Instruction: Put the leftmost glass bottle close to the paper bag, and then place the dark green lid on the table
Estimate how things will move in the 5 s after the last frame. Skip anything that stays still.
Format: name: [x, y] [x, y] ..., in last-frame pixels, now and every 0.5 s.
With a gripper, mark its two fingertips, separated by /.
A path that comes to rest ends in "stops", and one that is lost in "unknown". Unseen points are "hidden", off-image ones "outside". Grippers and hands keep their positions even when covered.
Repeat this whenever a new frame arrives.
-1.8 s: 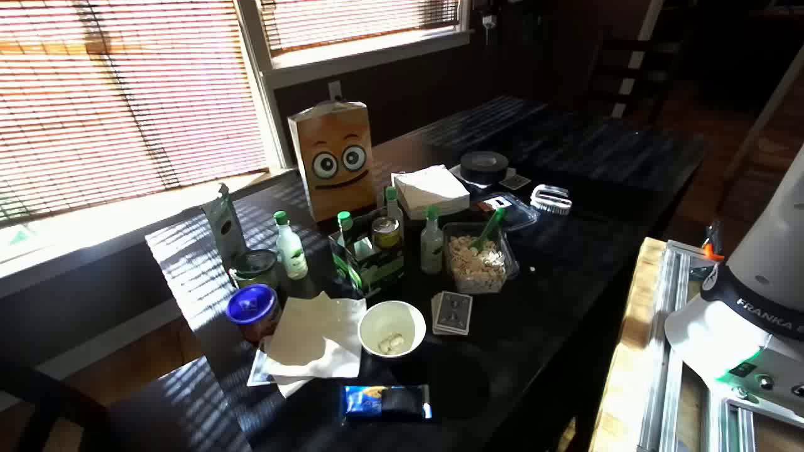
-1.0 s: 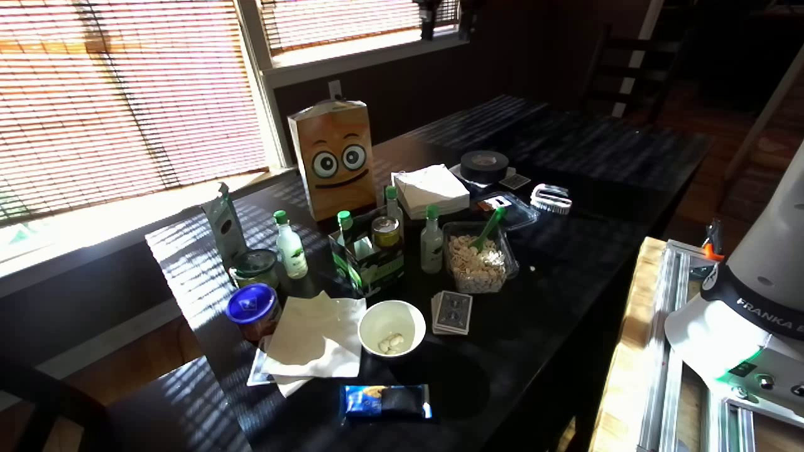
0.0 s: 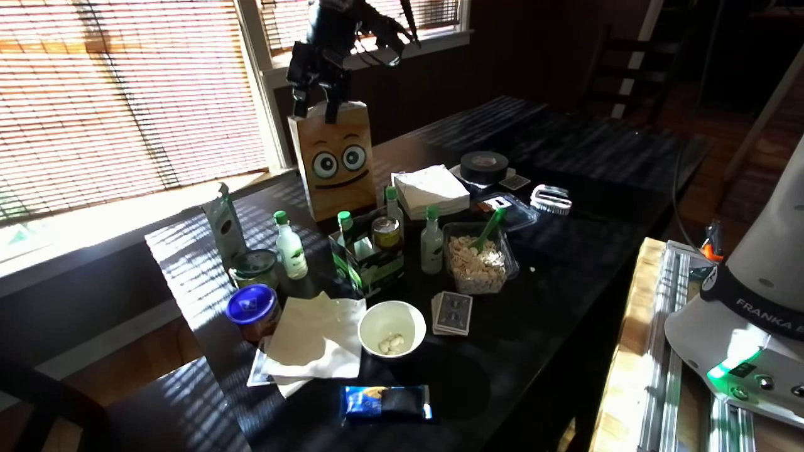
small glass bottle with green cap: [290, 247] [290, 247] [290, 247] [290, 247] [290, 247] [290, 247] [290, 247] [290, 247] [289, 246] [301, 234] [328, 212]
gripper: [331, 123]/[303, 117] [320, 127]/[290, 120] [295, 174]/[264, 179] [287, 195]/[263, 209] [285, 207]/[262, 222] [290, 217]/[264, 233] [292, 217]/[265, 234] [298, 222]/[280, 235] [292, 226]/[283, 232] [298, 213]/[289, 219] [334, 192]/[324, 197]

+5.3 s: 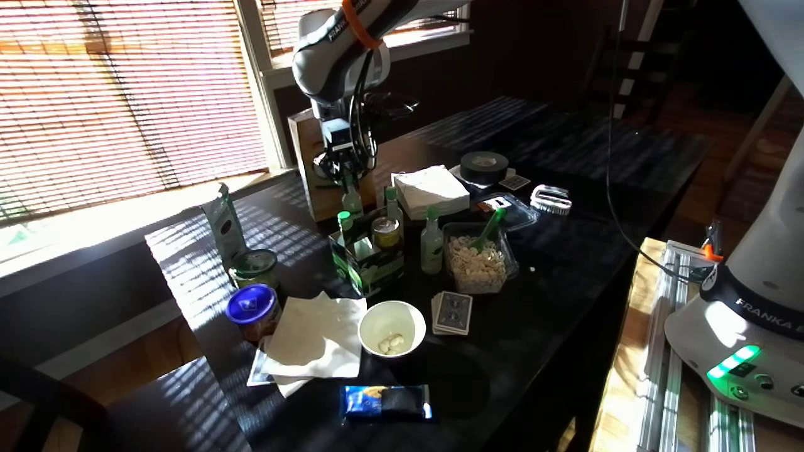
small glass bottle with green cap: [352, 203] [367, 202] stops
gripper: [356, 187]/[346, 191] [372, 189]/[362, 192] [375, 190]/[359, 194] [366, 165]/[332, 172] [365, 148]/[330, 151] [382, 153]/[346, 155] [400, 179]/[365, 176] [398, 178]/[363, 169] [346, 163]/[304, 155] [296, 179]/[248, 179] [305, 220]/[270, 225]

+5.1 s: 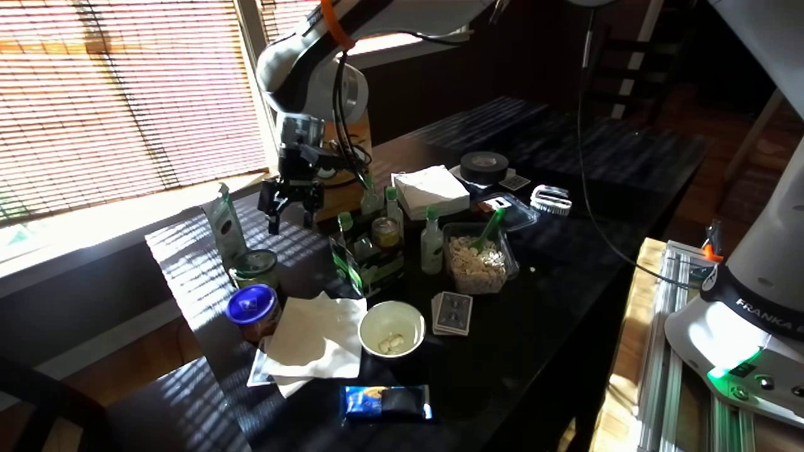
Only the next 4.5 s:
dark green lid: [255, 262] [255, 262] [255, 262] [255, 262] [254, 262] [254, 262] [247, 249] [257, 225] [284, 235] [305, 249]
gripper: [308, 228]/[277, 233] [289, 248]/[258, 254] [283, 249]/[250, 258] [287, 250]/[256, 258] [289, 252]/[258, 260] [278, 257]/[264, 261] [257, 235]/[254, 235] [265, 209]/[264, 209] [290, 221]/[288, 221] [312, 228]/[296, 231]

